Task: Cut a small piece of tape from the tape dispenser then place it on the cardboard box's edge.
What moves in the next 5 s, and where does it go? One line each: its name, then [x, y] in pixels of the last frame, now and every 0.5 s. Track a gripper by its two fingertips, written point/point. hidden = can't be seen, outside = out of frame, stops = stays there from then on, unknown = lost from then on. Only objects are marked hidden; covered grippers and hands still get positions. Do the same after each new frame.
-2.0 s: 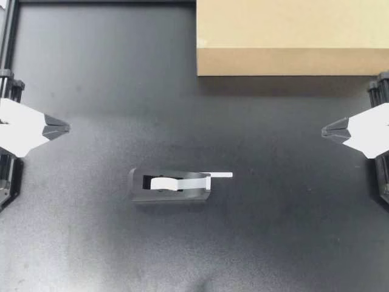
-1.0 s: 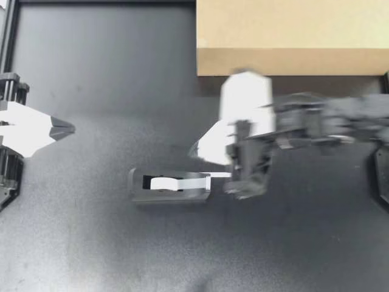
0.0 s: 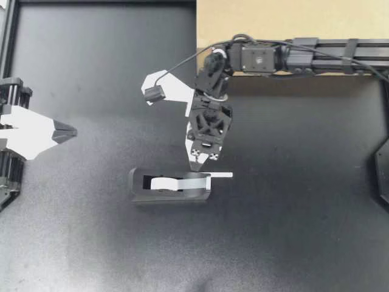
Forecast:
small piece of white tape: [197, 183] [197, 183] [197, 183] [197, 184] [205, 184] [214, 184] [219, 183] [224, 184] [227, 173] [222, 144] [210, 131]
robot's left gripper: [63, 132]/[63, 132] [67, 134]/[67, 134] [68, 134]/[68, 134] [68, 134]/[68, 134] [68, 135]/[68, 135] [68, 135]/[68, 135] [68, 135]/[68, 135] [72, 137]/[72, 137] [87, 137]/[87, 139] [123, 126]/[123, 152] [160, 123]/[163, 149]
robot's right gripper: [194, 167]/[195, 164] [191, 178]/[194, 165] [192, 188]/[195, 175] [194, 185]/[195, 182] [192, 180]/[192, 180] [210, 183]/[210, 183] [221, 182]/[221, 181] [219, 183]/[219, 182] [225, 174]/[225, 173] [228, 137]/[228, 136] [208, 128]/[208, 127]

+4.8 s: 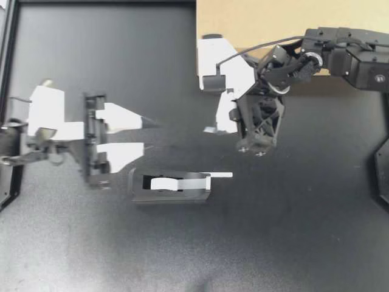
small piece of white tape: [217, 131] [200, 131] [186, 132] [183, 132] [184, 132] [186, 130] [195, 72] [199, 44] stops
robot's left gripper: [149, 123]/[150, 149] [165, 122]/[167, 148] [166, 122]/[168, 148] [167, 132]/[167, 138] [167, 134]/[167, 135] [168, 134]/[168, 136] [178, 72]/[179, 73] [188, 47]/[188, 47] stops
robot's right gripper: [217, 128]/[216, 127] [198, 128]/[198, 127] [185, 130]/[185, 128] [183, 129]/[183, 128] [184, 135]/[184, 129] [191, 132]/[191, 109] [223, 86]/[229, 63] [224, 41]/[228, 33] [218, 34]/[219, 32] [210, 36]/[211, 35] [206, 33]/[207, 32]

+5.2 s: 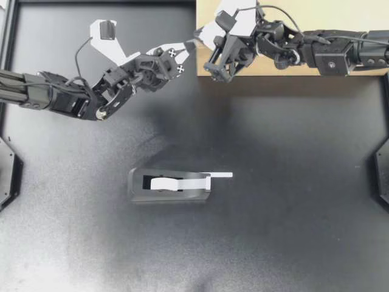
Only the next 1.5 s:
robot's left gripper: [188, 47]/[189, 46] [181, 51]/[191, 49] [171, 75]/[182, 84] [172, 111]/[177, 134]
robot's right gripper: [204, 32]/[205, 31] [204, 31]/[205, 30] [197, 39]/[197, 38] [213, 110]/[213, 109]

